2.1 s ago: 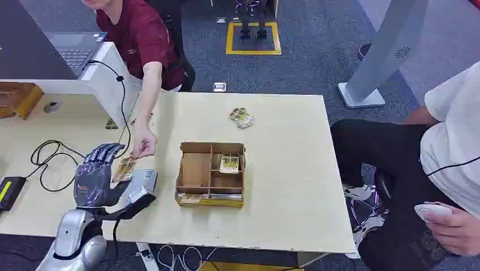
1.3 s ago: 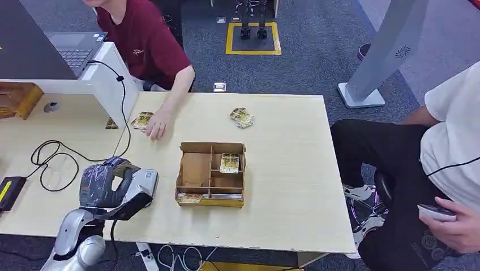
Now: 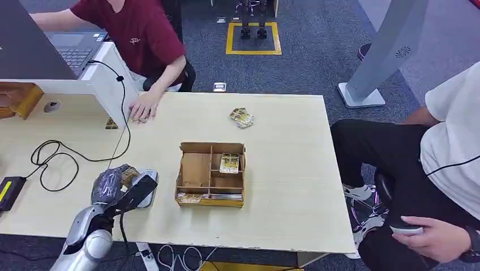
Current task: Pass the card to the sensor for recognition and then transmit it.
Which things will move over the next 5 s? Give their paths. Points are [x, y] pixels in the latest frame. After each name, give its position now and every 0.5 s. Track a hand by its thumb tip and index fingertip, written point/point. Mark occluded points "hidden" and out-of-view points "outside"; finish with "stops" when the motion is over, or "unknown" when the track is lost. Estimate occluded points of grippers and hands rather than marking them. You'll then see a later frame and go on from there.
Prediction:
white handheld controller: [407, 229] [403, 228] [398, 228] [394, 230] [392, 231] [391, 231] [390, 230] [385, 228] [381, 228] [376, 228] [374, 228]
right hand of person in red: [131, 108]/[132, 119] [132, 108]/[136, 118] [133, 109]/[140, 118] [134, 109]/[141, 118] [134, 109]/[139, 118] [137, 107]/[143, 115] [141, 102]/[148, 110] [139, 100]/[146, 108] [139, 100]/[145, 108] [139, 98]/[146, 109] [144, 102]/[151, 114]
hand of person in white: [401, 218]/[393, 236] [397, 217]/[389, 235] [393, 216]/[386, 234] [389, 218]/[381, 235] [387, 220]/[379, 237] [386, 220]/[379, 237] [385, 219]/[378, 236] [381, 218]/[373, 235] [377, 217]/[370, 234] [373, 218]/[366, 234] [371, 218]/[364, 235]

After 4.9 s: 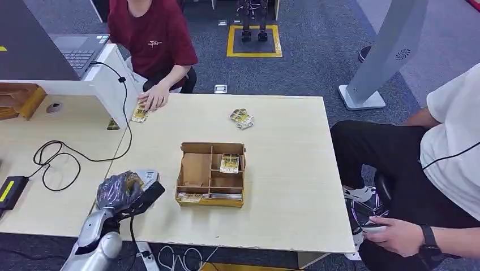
yellow picture card: [132, 181] [133, 185] [153, 198] [134, 158] [118, 127] [118, 116] [125, 114] [134, 110] [141, 108] [139, 110] [137, 110]
gray card reader: [143, 187] [144, 187] [151, 183] [151, 186] stops
white handheld controller: [373, 228] [376, 229] [427, 190] [435, 177] [401, 173] [402, 171] [423, 175] [445, 182] [457, 187] [433, 182] [420, 184]
robot hand: [137, 183]/[133, 174] [139, 188]/[137, 179] [151, 201]/[148, 189] [133, 158]/[122, 149] [118, 128]/[106, 117] [118, 120]/[111, 105] [126, 140]/[123, 115] [142, 186]/[134, 152] [158, 224]/[147, 183] [173, 228]/[170, 192] [179, 226]/[180, 190]
right hand of person in red: [139, 97]/[146, 109] [164, 122]/[171, 132] [165, 124]/[170, 133] [161, 116]/[164, 123] [148, 111]/[150, 117] [135, 116]/[138, 127] [138, 113]/[137, 120] [144, 109]/[144, 116] [148, 106]/[148, 114] [141, 103]/[144, 116] [138, 100]/[140, 115]
hand of person in white: [371, 218]/[364, 234] [373, 219]/[365, 236] [433, 179]/[409, 191] [434, 165]/[415, 179] [396, 162]/[382, 174] [398, 161]/[382, 173] [424, 164]/[404, 175] [447, 169]/[430, 176] [462, 174]/[446, 178] [440, 178]/[422, 182] [428, 180]/[408, 184]

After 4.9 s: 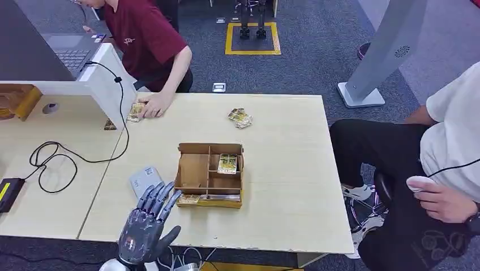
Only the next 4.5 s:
yellow picture card: [188, 199] [188, 199] [188, 199] [188, 199] [188, 199] [189, 205] [164, 159] [138, 115] [120, 93] [118, 97]
white handheld controller: [421, 183] [415, 185] [407, 188] [401, 189] [402, 191] [416, 183] [441, 164] [435, 159] [404, 169] [399, 173]
robot hand: [179, 228]/[180, 192] [181, 222]/[181, 186] [182, 221]/[182, 185] [185, 220]/[184, 184] [185, 214]/[185, 192] [183, 209]/[185, 201] [155, 162]/[158, 155] [127, 117]/[130, 110] [111, 94]/[113, 86] [111, 97]/[112, 90]
right hand of person in red: [139, 100]/[140, 116] [135, 100]/[139, 111] [137, 100]/[139, 110] [134, 103]/[137, 112] [130, 101]/[133, 110] [135, 100]/[137, 112] [131, 104]/[137, 112] [130, 106]/[137, 113] [129, 103]/[133, 110] [125, 96]/[127, 104]
left hand of person in red: [83, 27]/[85, 34] [85, 22]/[77, 31] [85, 24]/[76, 31] [83, 22]/[75, 31] [83, 21]/[74, 29] [82, 26]/[81, 34] [84, 26]/[81, 33] [85, 28]/[84, 34] [85, 31]/[89, 35] outside
hand of person in white: [429, 180]/[409, 184] [422, 180]/[403, 185] [414, 183]/[395, 187] [409, 184]/[389, 189] [409, 186]/[390, 192] [427, 179]/[407, 186] [450, 163]/[430, 169] [447, 157]/[425, 165] [418, 164]/[394, 175] [409, 165]/[389, 180]

